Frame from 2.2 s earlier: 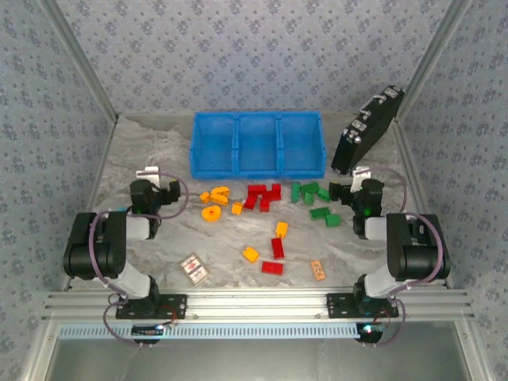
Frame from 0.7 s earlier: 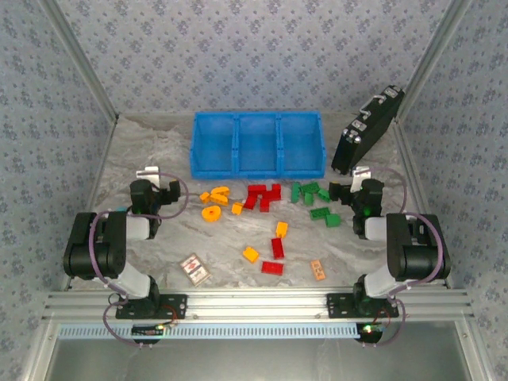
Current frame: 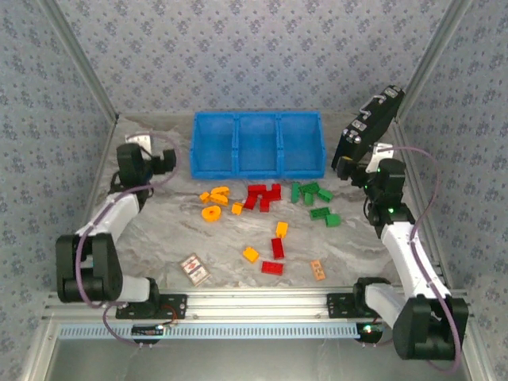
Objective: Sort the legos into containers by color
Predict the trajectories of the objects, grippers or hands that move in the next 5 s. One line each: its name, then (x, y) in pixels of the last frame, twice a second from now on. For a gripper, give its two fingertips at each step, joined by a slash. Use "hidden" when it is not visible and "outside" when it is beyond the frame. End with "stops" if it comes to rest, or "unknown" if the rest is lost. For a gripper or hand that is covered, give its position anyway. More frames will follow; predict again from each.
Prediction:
square green brick: (333, 220) (333, 220) (333, 220) (333, 220) (333, 220) (332, 220) (331, 222) (333, 206) (331, 174) hidden hidden
robot's left gripper: (141, 154)/(169, 152) (160, 129)/(191, 136) (158, 139)/(189, 153) (162, 142)/(190, 158) (156, 144)/(185, 158) (154, 146)/(184, 160) (156, 148)/(185, 162) (158, 149)/(186, 164) (164, 152)/(191, 169) (170, 152)/(196, 170) (174, 154)/(199, 174)
robot's right gripper: (345, 159)/(375, 163) (339, 210)/(356, 226) (342, 226)/(349, 247) (338, 207)/(345, 228) (333, 204)/(341, 226) (331, 211)/(338, 229) (333, 215)/(337, 225) (338, 207)/(342, 215) (321, 144)/(328, 148) (289, 134)/(299, 135) (287, 139)/(301, 139)

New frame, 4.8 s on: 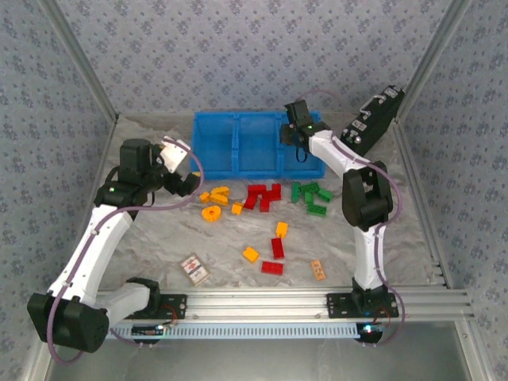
robot's left gripper: (173, 154)/(198, 174) (177, 156)/(201, 176) (187, 160)/(209, 181) (195, 164)/(214, 189) (195, 166)/(213, 193) (192, 165)/(211, 191) (190, 163)/(209, 188) (189, 162)/(209, 187) (179, 151)/(202, 178) (142, 97)/(181, 118) (86, 76)/(140, 91)
robot's right gripper: (286, 135)/(298, 135) (299, 140)/(317, 136) (303, 201)/(320, 179) (308, 232)/(319, 205) (309, 230)/(319, 206) (311, 223)/(321, 200) (309, 219)/(317, 200) (310, 219)/(313, 210) (311, 202)/(313, 194) (296, 144)/(301, 136) (298, 146)/(304, 140)

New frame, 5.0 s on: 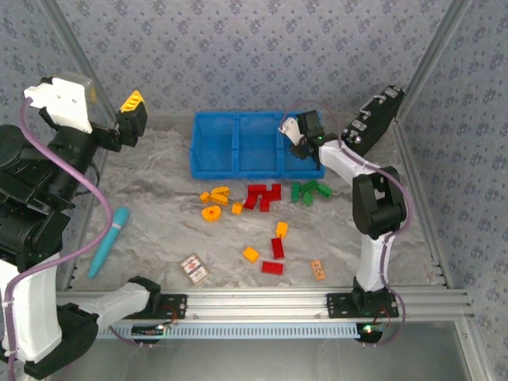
green brick: (323, 190) (323, 190) (323, 190) (323, 190) hidden (323, 190) hidden hidden hidden (298, 163) hidden
robot's left gripper: (87, 76)/(140, 91) (90, 84)/(141, 96) (102, 94)/(150, 107) (106, 94)/(153, 108) (125, 93)/(168, 107) (132, 86)/(175, 100) (141, 86)/(182, 100) (143, 88)/(184, 104) (145, 91)/(185, 108) (143, 95)/(183, 112) (133, 102)/(175, 119)
robot's right gripper: (298, 146)/(304, 140) (293, 144)/(305, 133) (315, 164)/(328, 153) (326, 190)/(342, 182) (321, 192)/(334, 183) (318, 190)/(329, 180) (321, 191)/(326, 187) (315, 180)/(319, 176) (299, 159)/(305, 155) (294, 158)/(302, 153) (292, 173)/(303, 168)

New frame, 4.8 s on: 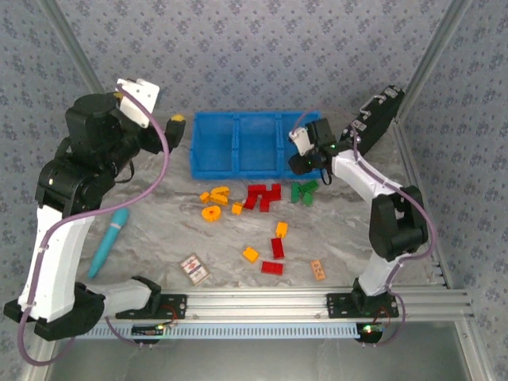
long green brick: (295, 192) (295, 192) (295, 192) (294, 192) (294, 191) (298, 180) (302, 169) (305, 161) stops
robot's left gripper: (136, 100)/(177, 116) (136, 105)/(178, 122) (133, 110)/(175, 129) (134, 110)/(176, 130) (133, 109)/(175, 130) (136, 109)/(178, 131) (142, 108)/(183, 130) (147, 106)/(187, 128) (149, 106)/(189, 129) (154, 105)/(193, 128) (164, 105)/(200, 128)
robot's right gripper: (294, 164)/(305, 158) (297, 182)/(307, 181) (294, 190)/(304, 192) (289, 188)/(299, 190) (291, 189)/(297, 190) (295, 174)/(301, 174) (299, 151)/(308, 151) (300, 155)/(312, 157) (305, 190)/(332, 190) (301, 193)/(327, 189) (299, 187)/(321, 181)

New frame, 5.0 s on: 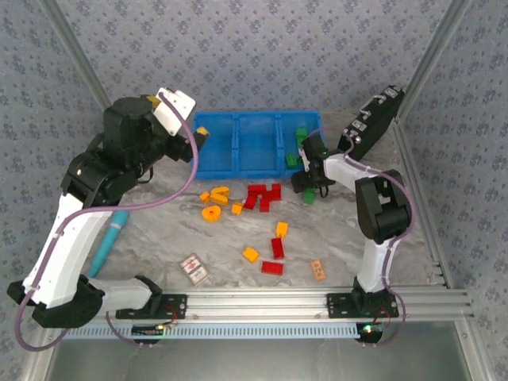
long green brick: (308, 186) hidden hidden hidden hidden hidden (298, 163) stops
robot's left gripper: (164, 105)/(200, 128) (166, 105)/(202, 129) (163, 107)/(198, 131) (156, 109)/(193, 134) (156, 108)/(193, 132) (158, 108)/(195, 132) (147, 109)/(186, 134) (152, 115)/(189, 139) stops
robot's right gripper: (299, 187)/(321, 181) (301, 187)/(317, 183) (303, 187)/(317, 183) (298, 160)/(314, 156) (294, 147)/(310, 144) (293, 148)/(312, 145) (300, 160)/(319, 157) (302, 196)/(321, 194) (300, 200)/(317, 198) (305, 199)/(319, 197) (307, 198)/(316, 197)

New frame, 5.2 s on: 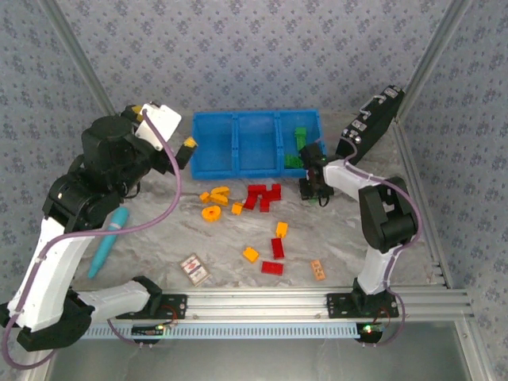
small green brick: (313, 197) hidden hidden hidden (300, 156) stops
robot's left gripper: (151, 114)/(188, 138) (146, 113)/(184, 138) (150, 109)/(187, 135) (153, 106)/(190, 132) (154, 109)/(191, 135) (150, 116)/(187, 142) (146, 118)/(184, 144) (145, 120)/(183, 146) (136, 122)/(176, 148) (132, 130)/(171, 157) (138, 133)/(174, 163)
robot's right gripper: (308, 196)/(317, 195) (300, 151)/(310, 150) (292, 151)/(304, 150) (296, 150)/(314, 147) (287, 197)/(306, 199) (275, 214)/(293, 217) (272, 225)/(289, 227) (277, 227)/(289, 228) (251, 193)/(260, 193) (215, 162)/(223, 158) (214, 158)/(222, 154)

